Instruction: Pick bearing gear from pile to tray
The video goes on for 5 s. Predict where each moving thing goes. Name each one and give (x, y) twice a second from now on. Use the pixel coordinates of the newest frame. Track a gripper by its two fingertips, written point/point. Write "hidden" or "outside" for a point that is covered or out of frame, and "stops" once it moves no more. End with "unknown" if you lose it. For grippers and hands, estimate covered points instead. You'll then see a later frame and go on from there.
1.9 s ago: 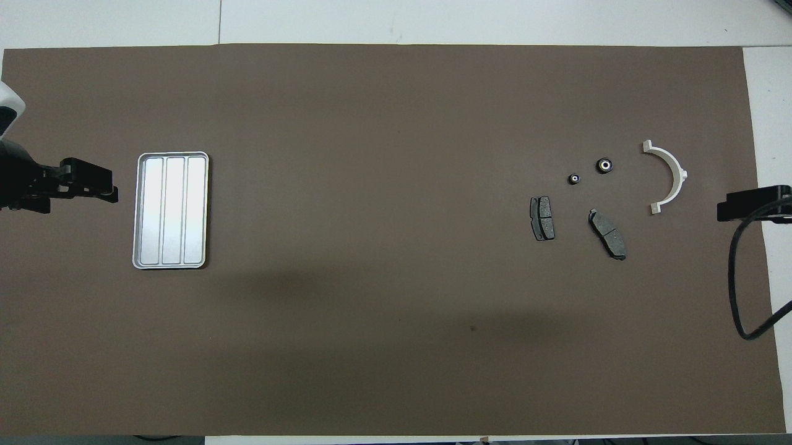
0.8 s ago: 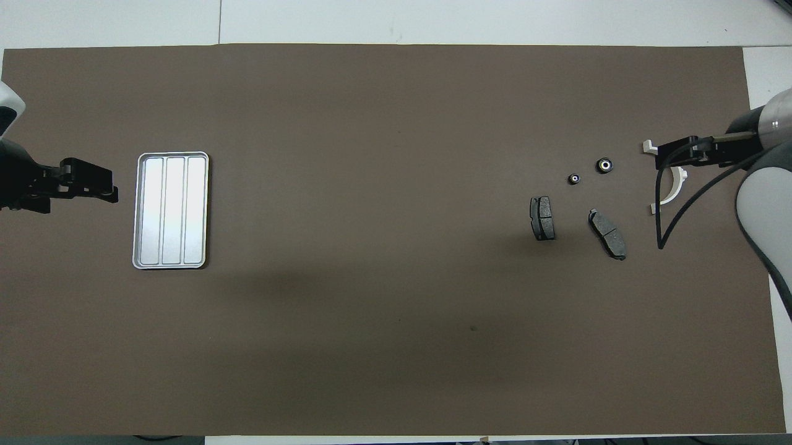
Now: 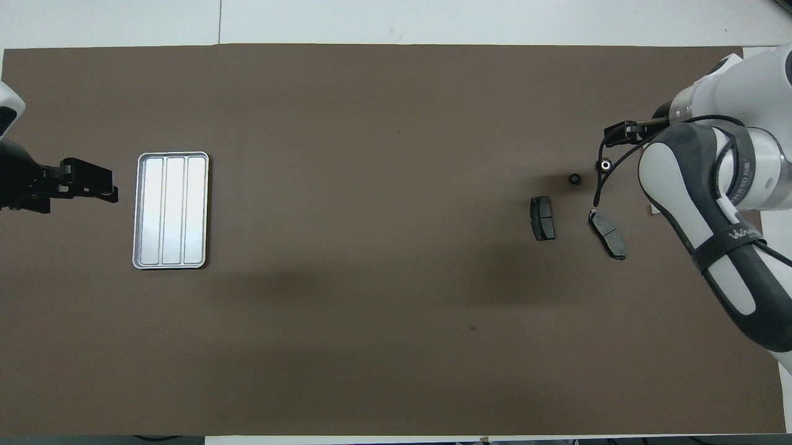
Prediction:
robot's right gripper: (660, 139)/(612, 141) (650, 146)/(605, 148) (644, 158)/(600, 160) (643, 163)/(600, 165) (636, 161)/(594, 164) (625, 165)/(593, 167) (625, 154)/(609, 155) (526, 164)/(507, 161) (432, 222)/(414, 218) (420, 239)/(405, 234) (411, 244)/(397, 239)

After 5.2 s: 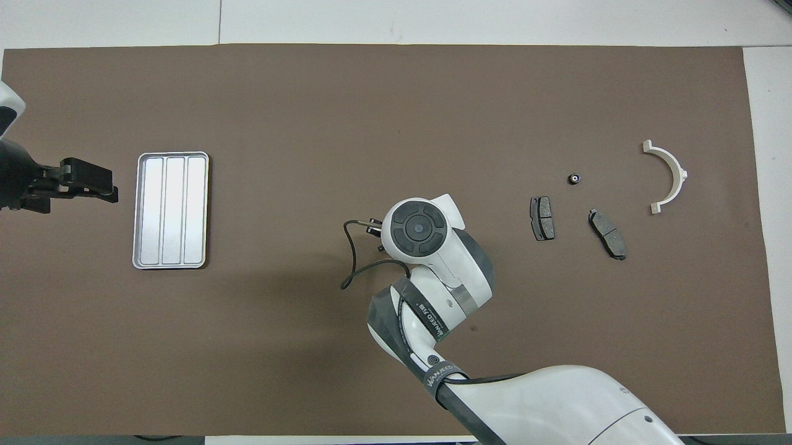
robot's left gripper: (110, 194)/(45, 205) (110, 194)/(45, 205) (117, 188)/(53, 203) (221, 193)/(165, 213) (328, 199)/(281, 221) (398, 200)/(360, 222) (413, 219)/(376, 240) (416, 229)/(379, 250) (417, 230)/(380, 252) (420, 230)/(384, 252) (412, 231)/(388, 245)
robot's right gripper: (417, 243)/(396, 236) (455, 217)/(411, 204) (582, 167)/(535, 171) (609, 170)/(565, 178) (608, 171)/(565, 179) (602, 170)/(561, 178) (599, 174)/(561, 180) (582, 176)/(572, 177) (599, 156)/(588, 157) (592, 151)/(580, 153) (592, 152)/(580, 154)

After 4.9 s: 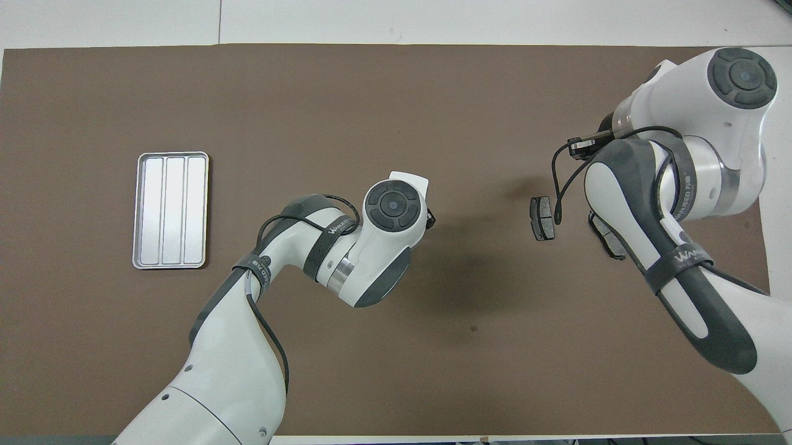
larger black bearing gear: hidden hidden hidden (290, 208) (205, 218) (166, 228) (173, 236) (180, 239) stops
robot's left gripper: (414, 231)/(386, 247) (406, 234)/(393, 242) (372, 214)/(359, 224) (291, 197)/(275, 205) (205, 217)/(188, 221) (168, 221)/(152, 225) (179, 234)/(163, 238) (183, 234)/(168, 238) (188, 234)/(173, 238) (189, 234)/(172, 239) (188, 225)/(164, 231)
robot's right gripper: (592, 152)/(580, 154) (592, 152)/(581, 154) (592, 152)/(580, 154) (497, 178)/(485, 178) (420, 228)/(408, 227) (406, 238)/(395, 236) (409, 238)/(399, 236) (428, 225)/(394, 217) (506, 165)/(464, 165) (683, 130)/(624, 154) (765, 181)/(696, 192)

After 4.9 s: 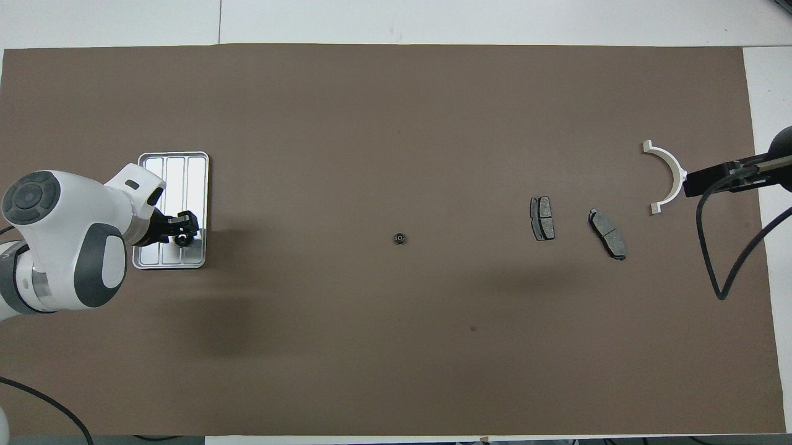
smaller black bearing gear: (400, 239) (400, 239) (400, 239) hidden hidden hidden hidden hidden hidden (194, 218) (154, 232)
robot's left gripper: (191, 228)/(165, 235) (216, 198)/(193, 207) (327, 194)/(301, 210) (419, 218)/(395, 232) (413, 224)/(391, 237) (410, 229)/(387, 242) (409, 229)/(393, 239) (394, 228)/(385, 233) (300, 213)/(289, 219) (183, 210)/(171, 215) (156, 225)/(144, 229)
robot's right gripper: (757, 176)/(689, 188) (781, 193)/(708, 201) (772, 201)/(701, 206) (766, 206)/(695, 211) (763, 208)/(693, 212) (761, 206)/(691, 211) (762, 200)/(692, 205) stops

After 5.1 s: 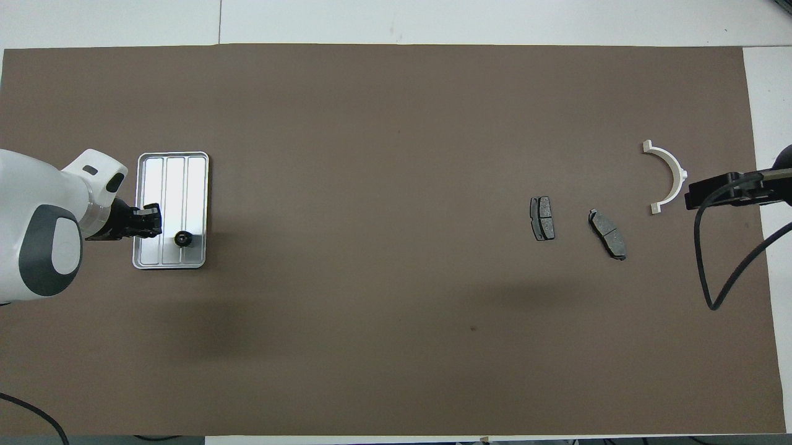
robot's left gripper: (155, 227)/(144, 231) (158, 237)/(147, 240) (154, 239)/(143, 242) (159, 238)/(148, 242) (162, 237)/(145, 242) (148, 221)/(120, 229) (104, 207)/(57, 220) (69, 191)/(6, 208) (79, 188)/(16, 202) (91, 188)/(29, 201) (83, 196)/(18, 209)

